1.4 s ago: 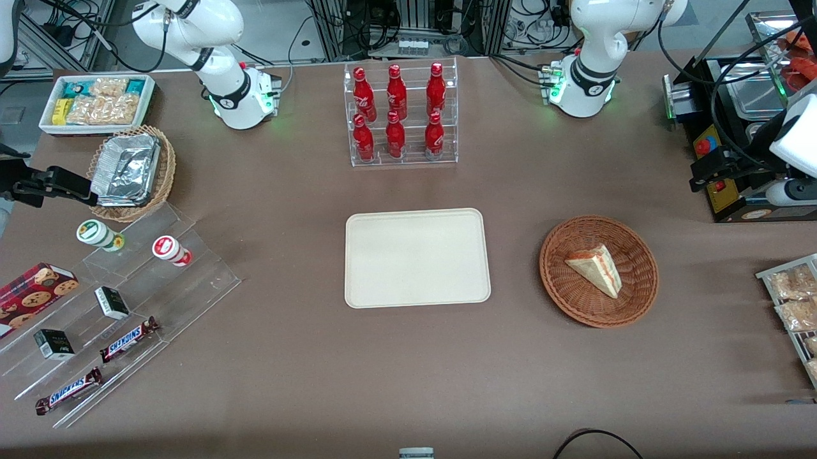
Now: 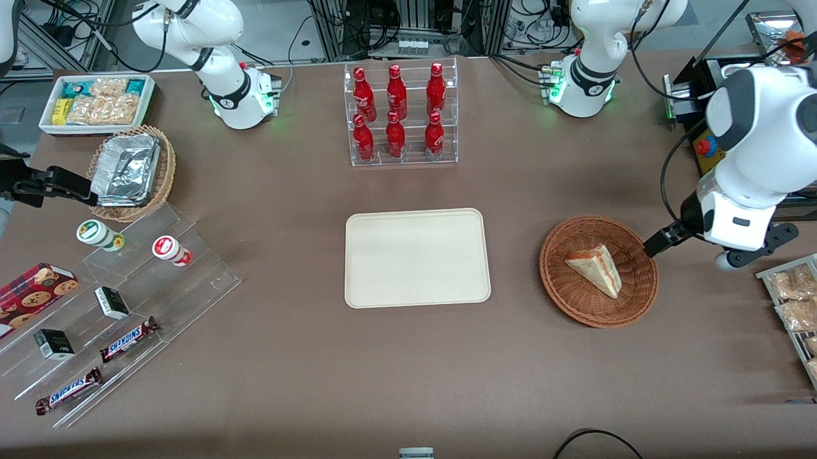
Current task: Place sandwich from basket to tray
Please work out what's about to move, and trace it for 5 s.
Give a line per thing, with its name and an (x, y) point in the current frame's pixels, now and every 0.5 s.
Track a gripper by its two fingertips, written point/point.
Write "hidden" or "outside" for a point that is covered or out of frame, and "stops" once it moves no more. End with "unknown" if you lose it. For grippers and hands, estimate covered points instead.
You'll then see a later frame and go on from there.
triangular sandwich: (596, 269) (596, 269) (596, 269) (596, 269) (607, 264) (562, 255) (484, 257) (437, 262) (426, 263) (414, 264) (410, 264)
gripper: (649, 253)/(685, 234) (612, 259)/(635, 235) (593, 264)/(614, 241) (585, 270)/(604, 249) (597, 262)/(604, 254) (582, 230)/(587, 226) (468, 232)/(474, 230) (413, 244)/(419, 243) (408, 249)/(414, 249) (402, 247)/(416, 247) (391, 246)/(429, 244)

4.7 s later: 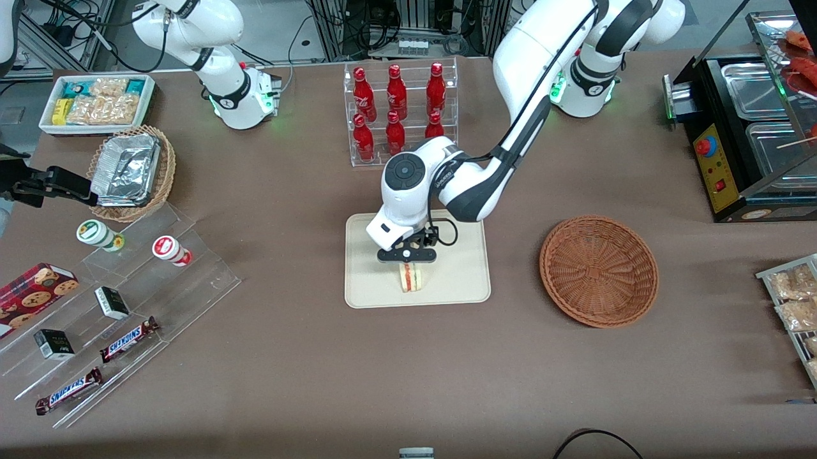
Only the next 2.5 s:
gripper: (396, 249)/(420, 248) (405, 245)/(445, 239) (505, 228)/(550, 216) (603, 202)/(655, 196) (682, 179)/(737, 179) (685, 178)/(739, 178)

